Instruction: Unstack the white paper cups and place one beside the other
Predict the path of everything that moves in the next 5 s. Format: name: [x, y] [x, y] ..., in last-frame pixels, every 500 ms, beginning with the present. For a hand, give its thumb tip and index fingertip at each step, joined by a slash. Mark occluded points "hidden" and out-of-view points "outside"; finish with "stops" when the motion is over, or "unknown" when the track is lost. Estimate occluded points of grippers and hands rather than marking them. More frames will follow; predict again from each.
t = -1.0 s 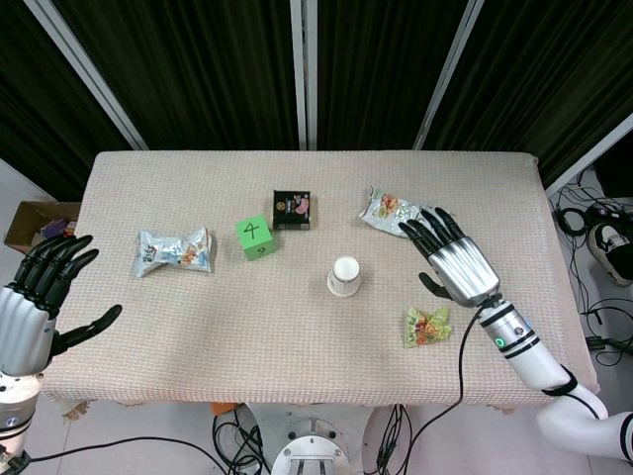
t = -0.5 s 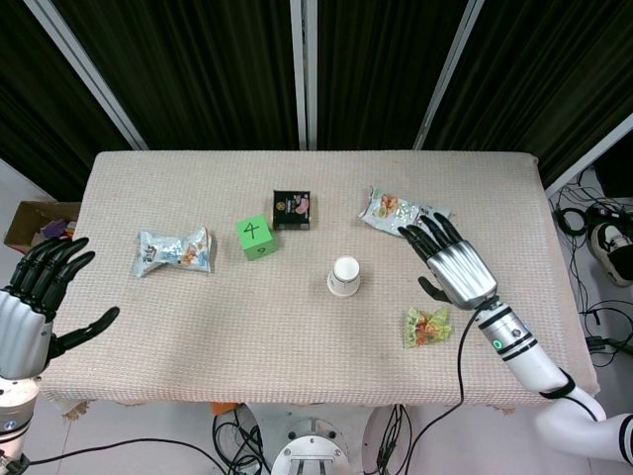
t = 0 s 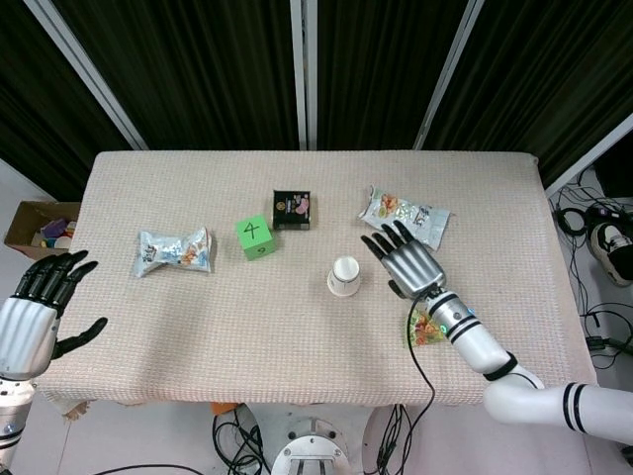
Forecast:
white paper cup: [344, 275] [344, 275] [344, 275] [344, 275] [344, 275] [349, 272] [394, 257] [395, 268] [382, 274] [376, 277] [377, 276]
left robot hand: [106, 320]/[97, 262] [115, 326]/[112, 271] [117, 327]/[114, 272] [117, 328]/[115, 272] [116, 328]/[113, 272] [117, 328]/[115, 271] [123, 328]/[121, 273] [123, 330]/[122, 275] [121, 332]/[118, 276] [111, 332]/[106, 277] [83, 331]/[76, 276]
right robot hand: [390, 282]/[361, 237] [354, 276]/[329, 246] [350, 278]/[325, 252] [349, 278]/[328, 255] [349, 277]/[330, 255] [357, 275]/[338, 251] [407, 267]/[392, 237] [406, 275]/[393, 248] [391, 280]/[378, 254] [403, 283]/[390, 252] [457, 283]/[448, 235]

